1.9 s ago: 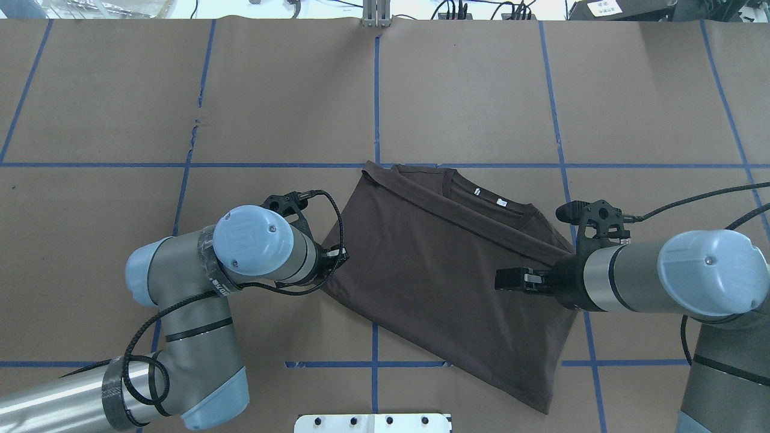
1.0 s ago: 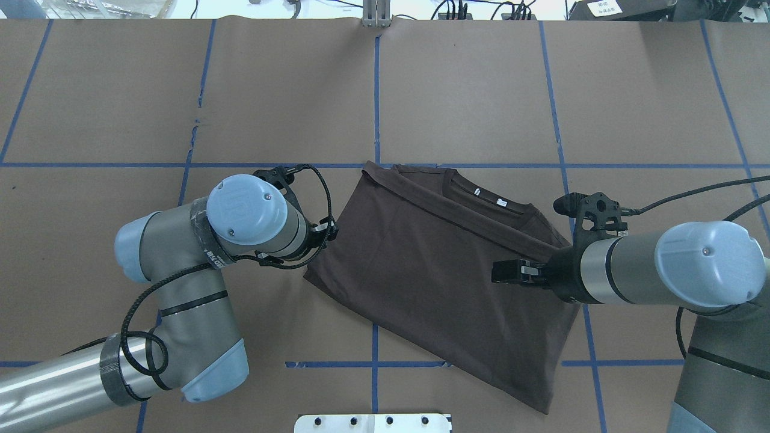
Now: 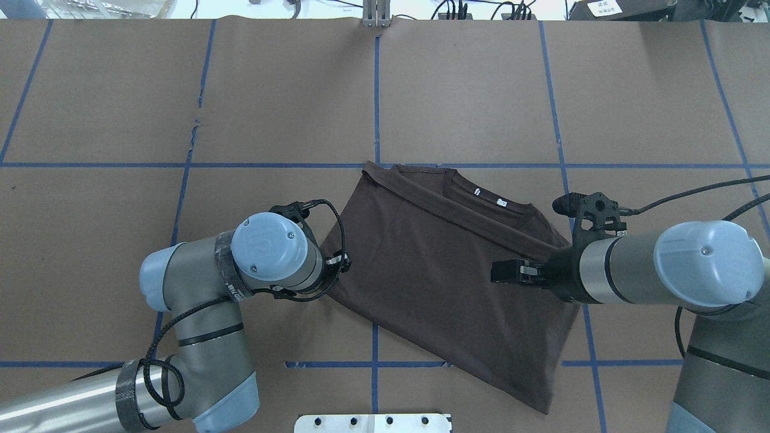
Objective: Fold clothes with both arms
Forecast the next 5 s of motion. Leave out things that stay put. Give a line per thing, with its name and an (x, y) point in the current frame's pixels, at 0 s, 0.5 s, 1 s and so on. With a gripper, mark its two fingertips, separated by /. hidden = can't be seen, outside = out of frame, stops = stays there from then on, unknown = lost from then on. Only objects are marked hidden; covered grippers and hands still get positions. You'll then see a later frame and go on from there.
dark brown T-shirt: (451, 275) (444, 271) (429, 261) (388, 227) (368, 198) (363, 189) stops
robot's left gripper: (305, 288)/(340, 272) (323, 278)/(324, 278) (304, 232)/(305, 232) (286, 146)/(287, 146) (307, 84)/(308, 84) (295, 75)/(317, 70) (282, 81)/(323, 71) (259, 99)/(303, 91) (245, 106)/(290, 98) stops
robot's right gripper: (493, 275)/(540, 282) (493, 274)/(540, 281) (496, 273)/(542, 279) (497, 272)/(543, 278) (499, 268)/(545, 275) (498, 267)/(545, 274) (482, 266)/(529, 272) (433, 266)/(481, 271) (403, 266)/(449, 269) (403, 275)/(448, 275) (411, 280)/(456, 279)

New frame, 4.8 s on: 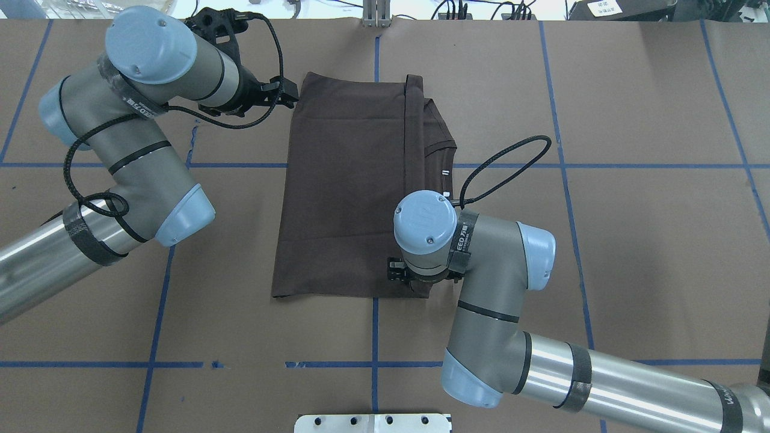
robot's left gripper: (245, 111)/(290, 103) (246, 112)/(291, 104) (248, 114)/(293, 106) (252, 120)/(297, 112) (254, 120)/(299, 113) stops
robot's right gripper: (409, 279)/(453, 278) (417, 281)/(462, 279) (427, 272)/(472, 269) (439, 271)/(484, 268) (459, 268)/(505, 265) (442, 250)/(489, 245) (418, 224)/(462, 219) (423, 231)/(466, 227) (431, 234)/(474, 231) (450, 226)/(493, 224) (457, 206)/(501, 205)

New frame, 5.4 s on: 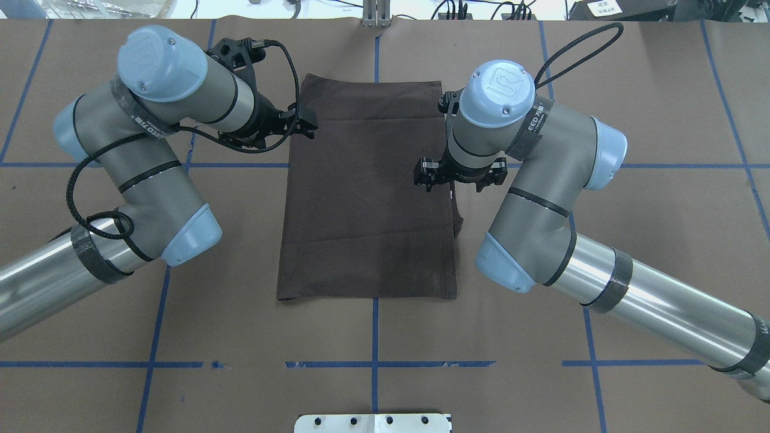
robot's left gripper: (268, 149)/(312, 138) (279, 250)/(321, 229) (277, 295)/(317, 271) (272, 293)/(309, 270) (275, 289)/(305, 270) (287, 282)/(293, 278) (281, 286)/(295, 277) (263, 294)/(303, 271) (268, 293)/(299, 275) (280, 287)/(291, 281) (288, 284)/(288, 284)

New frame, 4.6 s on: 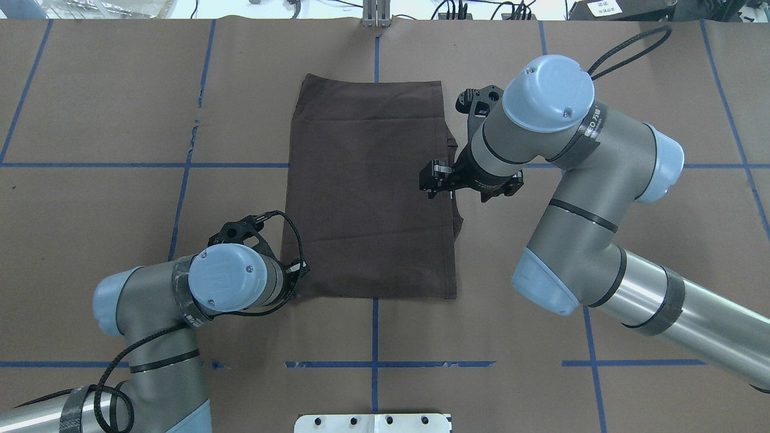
dark brown T-shirt: (369, 190) (370, 191) (370, 192) (369, 193) (368, 194) (368, 195) (368, 195) (368, 195) (368, 196) (369, 200) (371, 218)
robot's right gripper: (432, 194)/(480, 197) (436, 197)/(484, 200) (431, 219)/(478, 230) (416, 252)/(460, 270) (406, 256)/(445, 280) (409, 264)/(447, 288) (413, 269)/(451, 292) (416, 273)/(446, 292) (419, 278)/(436, 289) (421, 280)/(423, 281) (426, 284)/(428, 285)

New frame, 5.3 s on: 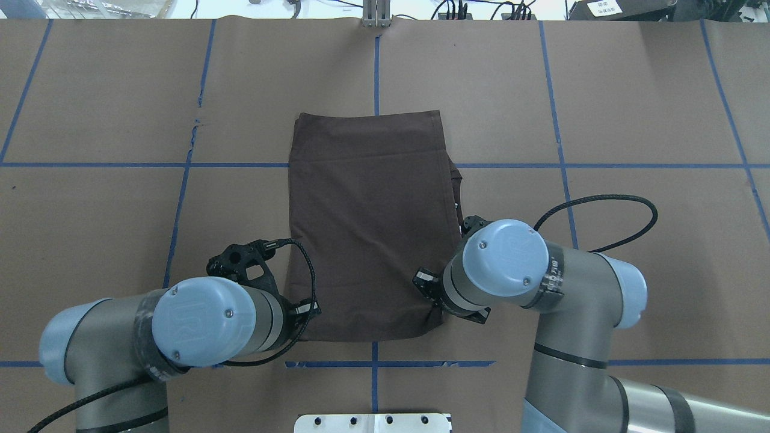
dark brown T-shirt: (373, 227) (376, 219) (379, 210) (379, 200) (378, 188) (377, 179) stops
robot's left gripper: (294, 320)/(294, 320) (297, 350)/(297, 350) (301, 275)/(301, 275) (295, 182)/(296, 182) (294, 116)/(295, 115) (250, 87)/(285, 76) (202, 90)/(247, 84) (66, 104)/(114, 114) outside outside outside
robot's right gripper: (437, 304)/(439, 305) (438, 324)/(440, 325) (442, 247)/(444, 249) (428, 181)/(430, 182) (420, 126)/(429, 132) (434, 87)/(469, 108) (506, 75)/(547, 89) (665, 99)/(710, 100) outside outside outside

